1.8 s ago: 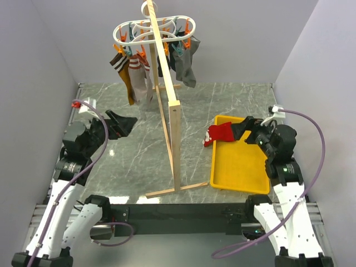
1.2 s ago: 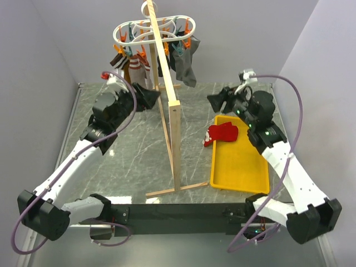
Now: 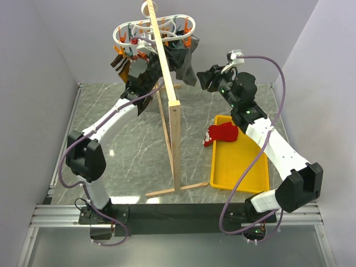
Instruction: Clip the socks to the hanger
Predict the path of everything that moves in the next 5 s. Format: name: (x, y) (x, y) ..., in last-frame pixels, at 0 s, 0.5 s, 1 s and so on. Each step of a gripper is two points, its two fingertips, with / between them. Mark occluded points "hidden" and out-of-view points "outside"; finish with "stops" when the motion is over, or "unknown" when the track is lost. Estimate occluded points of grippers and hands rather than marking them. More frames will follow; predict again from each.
robot's left gripper: (176, 51)/(187, 49) (175, 45)/(183, 44) (171, 42)/(182, 41) (172, 43)/(181, 42) (172, 39)/(176, 39) (174, 40)/(176, 40) (173, 38)/(175, 38) (169, 39)/(171, 38) (167, 38)/(170, 38) (164, 36)/(167, 36) (164, 36)/(167, 35)
robot's right gripper: (198, 73)/(206, 71) (198, 73)/(206, 72) (192, 73)/(200, 71) (190, 70)/(198, 69) (182, 68)/(189, 66) (175, 55)/(182, 53) (174, 54)/(182, 51) (171, 57)/(179, 52) (169, 49)/(179, 43) (167, 52)/(177, 44) (164, 47)/(173, 41)

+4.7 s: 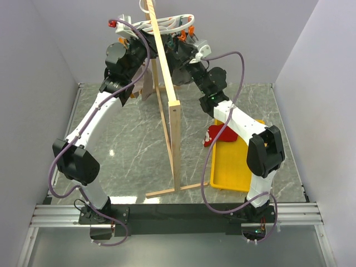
white clip hanger with socks: (155, 26) (155, 26) (154, 26) (152, 27) (153, 31) (150, 36) (147, 38) (145, 39) (144, 39) (143, 39) (141, 39)
robot's left gripper: (164, 36)/(167, 35) (164, 36)/(167, 35) (162, 37)/(165, 36) (157, 38)/(165, 37) (162, 48)/(176, 48) (151, 53)/(161, 53) (155, 59)/(160, 62) (158, 59)/(160, 65) (162, 59)/(162, 66) (163, 57)/(162, 63) (163, 57)/(162, 61)
robot's right gripper: (167, 48)/(177, 42) (161, 49)/(170, 43) (164, 45)/(168, 43) (163, 50)/(166, 48) (163, 53)/(166, 51) (161, 64)/(163, 62) (160, 69)/(162, 67) (159, 71)/(160, 69) (158, 72)/(159, 70) stops

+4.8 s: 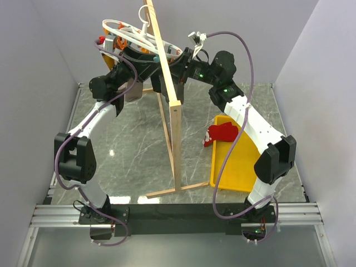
white clip hanger with socks: (142, 39) (137, 40) (135, 40) (129, 39) (127, 37) (124, 36) (124, 35) (123, 35) stops
wooden rack: (167, 106) (164, 105) (162, 104) stops
robot's left gripper: (163, 57)/(162, 62) (163, 57)/(163, 59) (160, 53)/(161, 54) (158, 56)/(160, 56) (161, 54)/(163, 53) (158, 55)/(161, 54) stops
robot's right gripper: (156, 71)/(157, 70) (156, 71)/(157, 69) (162, 78)/(167, 72) (208, 90)/(219, 90) (221, 118)/(233, 121) (225, 123)/(238, 127) (226, 128)/(237, 134) (214, 128)/(225, 130) (216, 132)/(216, 132) (213, 131)/(218, 131) (216, 133)/(216, 133)

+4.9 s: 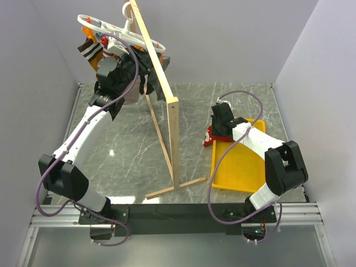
red Santa sock: (220, 134) (222, 134) (227, 143) (229, 147) (229, 147) (230, 148) (226, 146) (220, 141) (205, 128) (170, 118) (165, 94)
white clip hanger with socks: (121, 33) (121, 33) (121, 33) (121, 33) (121, 33) (121, 33) (121, 33) (121, 33) (122, 34) (128, 39) (131, 43)
robot's left gripper: (155, 55)/(158, 53) (155, 55)/(158, 53) (155, 54)/(158, 53) (155, 54)/(158, 53) (155, 54)/(158, 53) (154, 54)/(157, 53) (154, 54)/(157, 53) (154, 55)/(157, 54) (156, 55)/(159, 54) (163, 54)/(166, 54) (165, 57)/(168, 57)
robot's right gripper: (216, 133)/(216, 133) (217, 132)/(217, 132) (229, 140)/(229, 140) (222, 141)/(231, 142) (208, 141)/(219, 140) (206, 149)/(217, 144) (210, 149)/(219, 145) (212, 142)/(212, 142) (201, 123)/(201, 123) (178, 107)/(178, 107) (170, 89)/(170, 89)

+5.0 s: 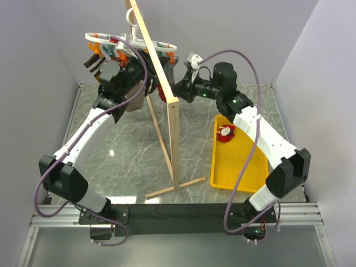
red Santa sock: (165, 93) (160, 99) (159, 96) (161, 95) (162, 94) (163, 94) (163, 96) (163, 97) (165, 96) (167, 93) (169, 90)
robot's left gripper: (165, 57)/(168, 57) (164, 60)/(167, 61) (163, 61)/(166, 63) (164, 62)/(167, 64) (163, 61)/(165, 64) stops
robot's right gripper: (169, 89)/(169, 89) (166, 85)/(166, 85) (167, 79)/(167, 79) (167, 79)/(167, 79) (170, 79)/(170, 79) (170, 75)/(170, 75) (169, 73)/(169, 73) (168, 79)/(168, 79) (167, 77)/(167, 77) (167, 73)/(167, 73) (167, 72)/(167, 72)

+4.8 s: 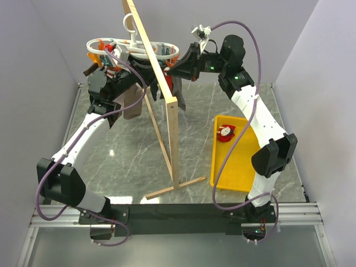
red Santa sock: (169, 90) (169, 88) (169, 88) (169, 82) (169, 78) (167, 86) (162, 91) (156, 89) (151, 88) (155, 88) (158, 89)
white clip hanger with socks: (132, 49) (139, 45) (141, 44) (140, 43) (141, 43) (140, 43) (141, 43) (138, 42) (140, 42) stops
robot's left gripper: (161, 62)/(164, 65) (157, 58)/(164, 67) (143, 55)/(153, 61) (143, 67)/(152, 69) (143, 64)/(151, 64) (148, 62)/(155, 62) (147, 59)/(154, 58) (142, 63)/(152, 61) (137, 61)/(145, 61) (134, 61)/(143, 64) (142, 66)/(149, 69)
robot's right gripper: (167, 72)/(167, 72) (167, 72)/(167, 72) (170, 73)/(170, 73) (172, 75)/(175, 72) (176, 76)/(182, 68) (161, 81)/(169, 74) (159, 77)/(167, 70) (159, 73)/(167, 66) (158, 75)/(166, 68) (159, 67)/(168, 61) (162, 61)/(170, 56)

